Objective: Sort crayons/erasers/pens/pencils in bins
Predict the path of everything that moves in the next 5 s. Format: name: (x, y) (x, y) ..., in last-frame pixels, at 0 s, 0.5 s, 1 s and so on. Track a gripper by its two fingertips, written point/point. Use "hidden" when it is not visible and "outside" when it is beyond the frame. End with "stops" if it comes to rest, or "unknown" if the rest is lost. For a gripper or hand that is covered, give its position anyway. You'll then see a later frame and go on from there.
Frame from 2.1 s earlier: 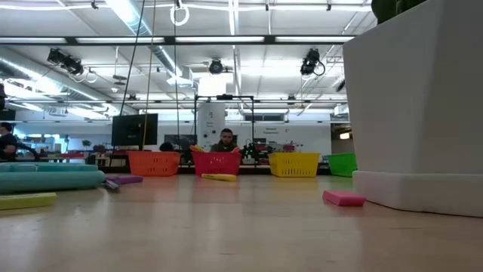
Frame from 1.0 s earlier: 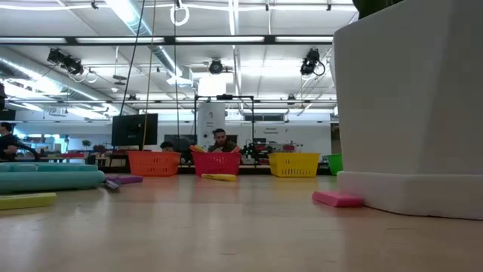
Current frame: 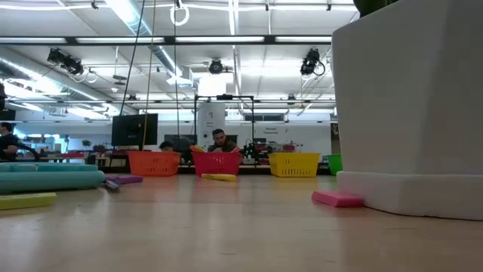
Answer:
grey pen: hidden hidden hidden (299, 126) (297, 151) hidden hidden hidden hidden hidden hidden
robot's right gripper: outside (431, 149)/(434, 151) (329, 112)/(331, 113) (292, 121)/(294, 122) (294, 147)/(296, 147) (297, 162)/(299, 163) (295, 166)/(299, 167) (294, 135)/(299, 137) (370, 95)/(375, 98) (470, 84)/(474, 90) outside

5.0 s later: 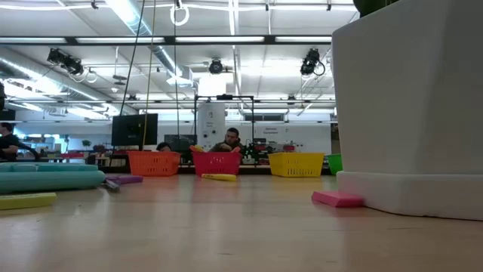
robot's right gripper: outside outside outside outside outside outside outside outside outside (424, 117)/(426, 118) (322, 102)/(324, 104)

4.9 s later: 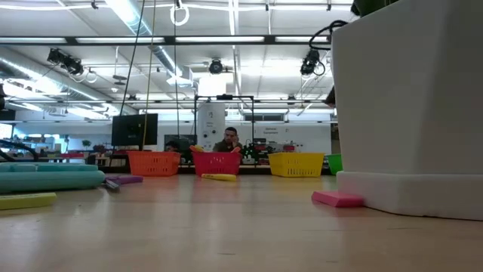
red pen: (332, 106) (296, 117) (295, 149) (299, 161) hidden hidden hidden hidden hidden hidden hidden
robot's left gripper: outside outside outside outside outside outside (163, 14)/(170, 9) (173, 33)/(175, 27) (211, 80)/(204, 80) (226, 123)/(216, 121) (230, 146)/(217, 144)
robot's right gripper: (329, 102)/(330, 104) (291, 114)/(292, 115) (290, 146)/(292, 147) (296, 159)/(298, 160) (292, 158)/(297, 159) (301, 134)/(306, 136) (334, 87)/(338, 91) (349, 61)/(353, 66) (355, 54)/(358, 59) (361, 60)/(365, 64) (358, 62)/(363, 65)

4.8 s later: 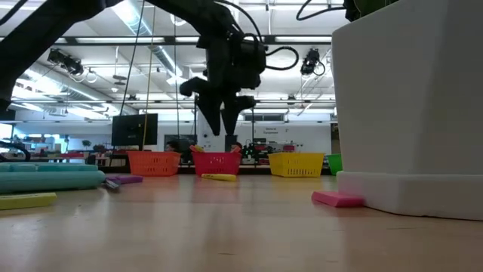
yellow pencil: (219, 177) (219, 177) (219, 177) (218, 177) (215, 175) (226, 146) (253, 89) (280, 36) (301, 3) hidden hidden
robot's left gripper: (230, 136)/(217, 134) (225, 161)/(213, 159) (229, 176)/(218, 174) (232, 182)/(223, 181) (230, 179)/(226, 179) (239, 152)/(237, 152) (262, 85)/(263, 84) (289, 6)/(291, 2) outside outside outside
robot's right gripper: (359, 61)/(364, 65) (359, 62)/(364, 66) (359, 62)/(364, 66) (359, 62)/(365, 66) (362, 62)/(367, 66) (368, 64)/(372, 68) (358, 41)/(361, 46) (324, 8)/(328, 17) outside/(310, 5) outside/(302, 5) (301, 1)/(302, 4)

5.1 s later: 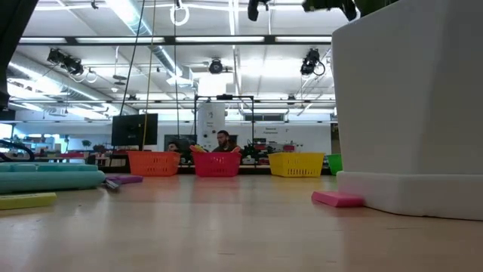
yellow pencil: hidden (340, 76) (349, 131) (358, 145) (358, 152) hidden hidden hidden hidden hidden hidden
robot's left gripper: outside outside outside outside outside outside outside (217, 0)/outside (140, 55)/(138, 34) (73, 112)/(70, 97) (29, 163)/(19, 158)
robot's right gripper: (303, 7)/(304, 9) (349, 82)/(351, 82) (361, 132)/(363, 132) (373, 147)/(375, 147) (373, 158)/(375, 158) (372, 168)/(375, 168) (364, 160)/(368, 160) (352, 104)/(358, 108) (369, 46)/(374, 53) (369, 43)/(373, 49) (369, 42)/(372, 49)

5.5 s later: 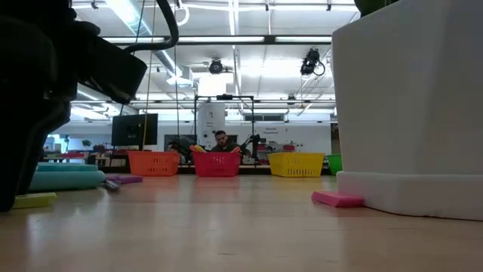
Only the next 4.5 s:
yellow eraser: (26, 201) (26, 201) (34, 183) hidden hidden hidden hidden hidden hidden hidden
robot's left gripper: (13, 200)/(0, 208) (16, 202)/(8, 208) (31, 177)/(26, 179) (105, 122)/(104, 122) (153, 95)/(153, 96) (160, 96)/(161, 96) (167, 121)/(168, 121) (187, 106)/(187, 106) (193, 81)/(194, 80) (199, 53)/(199, 53)
robot's right gripper: (369, 42)/(372, 49) (369, 42)/(372, 49) (369, 42)/(372, 49) (369, 42)/(372, 49) (369, 42)/(372, 49) (370, 48)/(374, 53) (371, 51)/(376, 55) (371, 51)/(377, 55) (408, 37)/(416, 45) (461, 9)/(469, 19)

